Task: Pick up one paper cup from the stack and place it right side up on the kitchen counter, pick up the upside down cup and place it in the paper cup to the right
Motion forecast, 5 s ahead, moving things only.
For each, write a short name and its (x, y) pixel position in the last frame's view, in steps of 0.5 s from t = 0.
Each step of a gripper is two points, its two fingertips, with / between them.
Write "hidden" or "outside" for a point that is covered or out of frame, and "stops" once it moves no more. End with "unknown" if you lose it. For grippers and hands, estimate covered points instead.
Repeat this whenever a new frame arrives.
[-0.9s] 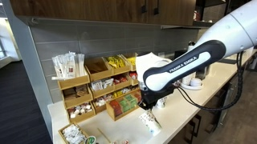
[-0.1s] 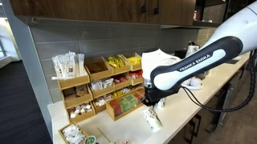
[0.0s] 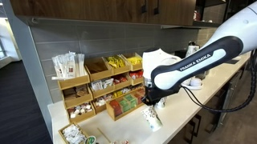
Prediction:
patterned white paper cup: (152, 118) (156, 106) (160, 97) (162, 93) (163, 89) (163, 89) (164, 86) (165, 86) (164, 88) (163, 90) (163, 93)
gripper: (153, 108)/(152, 108) (160, 96)/(159, 96) (164, 91)/(163, 91) (168, 84)/(168, 84) (170, 82)/(170, 82) (170, 82)/(170, 81) (171, 80)/(170, 80) (172, 79)/(171, 79) (171, 80)/(171, 80) (169, 83)/(169, 82) (173, 84)/(169, 82)

